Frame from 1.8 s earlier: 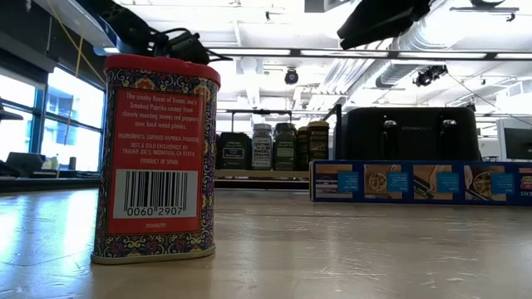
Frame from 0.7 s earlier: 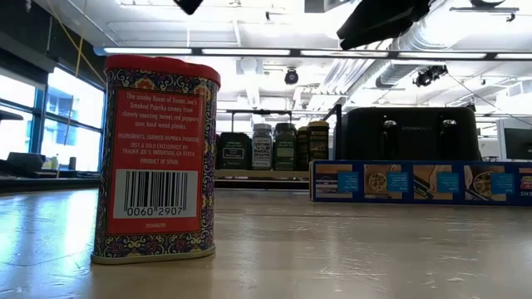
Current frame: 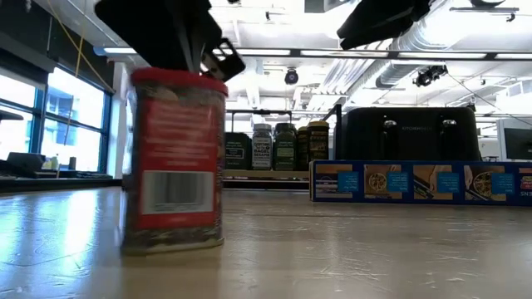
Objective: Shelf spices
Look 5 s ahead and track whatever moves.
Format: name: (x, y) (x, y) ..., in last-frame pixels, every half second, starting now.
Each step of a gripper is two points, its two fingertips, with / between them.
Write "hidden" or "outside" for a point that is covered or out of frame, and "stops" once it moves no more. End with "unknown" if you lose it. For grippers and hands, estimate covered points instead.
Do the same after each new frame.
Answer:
red smoked paprika tin: (175, 161) (174, 164) (174, 164) (174, 164) (173, 157) (170, 134) (167, 111) (190, 124) (199, 143) (198, 149) (199, 149)
robot's left gripper: (185, 96)/(184, 96) (182, 107)/(182, 107) (191, 54)/(181, 45) (214, 97)/(143, 69) (204, 128)/(138, 114) (206, 136)/(167, 128) (180, 94)/(164, 89) (200, 112)/(197, 113) (204, 126)/(201, 131) (199, 126)/(196, 132) (197, 137)/(196, 137)

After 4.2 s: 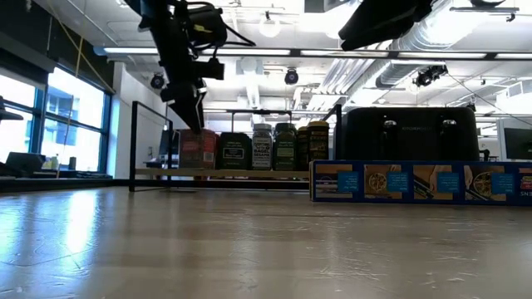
robot's left gripper: (204, 126)/(200, 133) (195, 126)/(193, 131) (200, 147)/(200, 147) (207, 131)/(207, 131) (209, 139)/(209, 139) (218, 107)/(218, 107) (182, 72)/(182, 72) (181, 125)/(181, 125) (191, 131)/(191, 131) (180, 78)/(180, 78) (131, 53)/(131, 53)
robot's right gripper: (340, 36)/(342, 47) (341, 37)/(343, 48) (340, 37)/(343, 48) (341, 38)/(343, 49) (342, 37)/(344, 49) (350, 7)/(347, 25) outside outside/(362, 5) outside/(363, 5) outside/(379, 11) outside/(420, 17)

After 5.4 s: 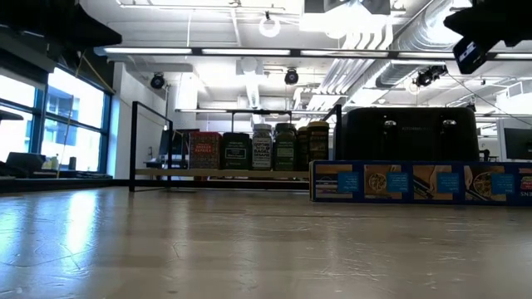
robot's left gripper: (124, 40)/(124, 40) (147, 62)/(147, 62) (145, 72)/(145, 72) (142, 88)/(142, 88) (143, 88)/(143, 88) (142, 83)/(142, 83) (141, 75)/(141, 75) (140, 79)/(140, 79) (139, 73)/(139, 73) (138, 70)/(138, 70) (141, 73)/(141, 73)
robot's right gripper: (446, 21)/(445, 22) (447, 25)/(447, 25) (447, 34)/(447, 34) (440, 56)/(440, 56) (440, 58)/(440, 58) (421, 68)/(421, 68) (414, 76)/(414, 76) (417, 76)/(417, 76) stops

